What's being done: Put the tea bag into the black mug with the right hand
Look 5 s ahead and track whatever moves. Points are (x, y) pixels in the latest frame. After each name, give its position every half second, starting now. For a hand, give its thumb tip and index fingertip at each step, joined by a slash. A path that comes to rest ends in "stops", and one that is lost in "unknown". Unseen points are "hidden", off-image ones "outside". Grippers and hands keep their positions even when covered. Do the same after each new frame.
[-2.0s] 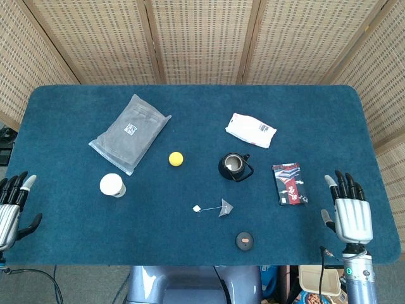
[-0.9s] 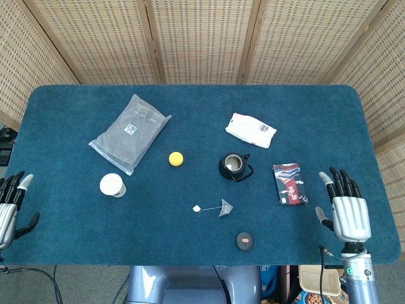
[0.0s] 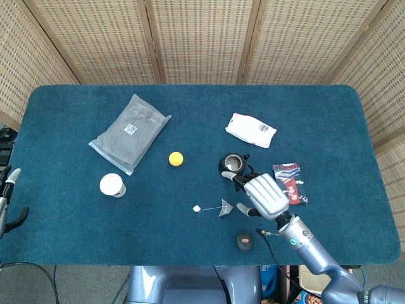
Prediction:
left hand: (27, 208)/(19, 170) (25, 202)/(16, 163) (26, 200)/(17, 161) (27, 199)/(18, 161) (26, 201)/(17, 163) (25, 202)/(15, 164) (24, 203)/(15, 165) stops
right hand: (239, 205)/(223, 174) (220, 208)/(207, 191) (213, 214)/(202, 201) (208, 217)/(198, 205) (205, 217)/(196, 206) (202, 216)/(195, 207) (200, 215)/(195, 208) (199, 214)/(195, 208) (199, 213)/(196, 209) (199, 211)/(196, 209) (198, 210)/(196, 208)

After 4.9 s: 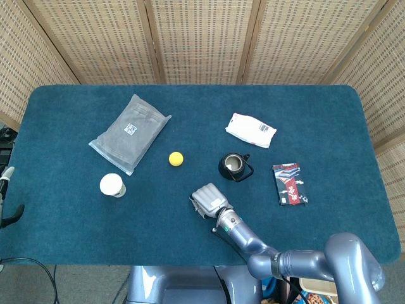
tea bag with string and tag: (224, 208) (224, 208) (224, 208) (225, 206) (215, 174) (227, 177) (239, 156) (237, 155) (235, 160) (234, 163) (233, 163)
left hand: (22, 205)/(13, 167) (23, 206)/(13, 168) (23, 206)/(14, 168) (33, 208)/(27, 170) (36, 209)/(30, 171) stops
right hand: (198, 210)/(196, 208) (198, 209)/(197, 208) (201, 205)/(199, 203) (213, 185)/(212, 183) (225, 169)/(223, 167) (233, 153)/(232, 151) (246, 141)/(245, 139) (252, 141)/(250, 138) (249, 144)/(248, 141) (245, 153)/(244, 150) (236, 168)/(234, 166)

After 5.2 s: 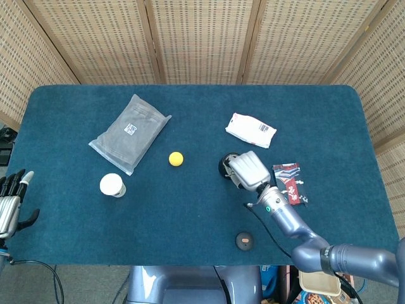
right hand: (231, 175)/(228, 173) (230, 182)/(223, 175) (237, 180)/(229, 164) (243, 178)/(238, 159) (241, 180)/(236, 161) (241, 180)/(237, 163) (238, 174)/(236, 164) stops

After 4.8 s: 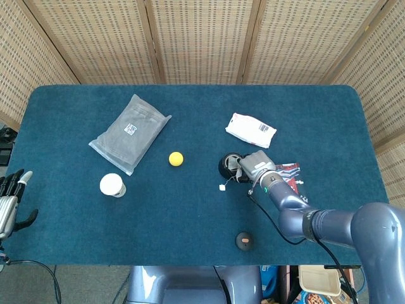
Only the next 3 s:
left hand: (37, 210)/(32, 172) (37, 211)/(32, 173) (38, 212)/(33, 173) (39, 211)/(34, 173) (39, 210)/(34, 172) (44, 212)/(38, 174) (46, 213)/(40, 175)
right hand: (239, 170)/(235, 161) (240, 172)/(237, 163) (239, 174)/(236, 163) (244, 164)/(243, 152) (261, 155)/(261, 137) (281, 169)/(287, 143) (301, 192)/(313, 162)

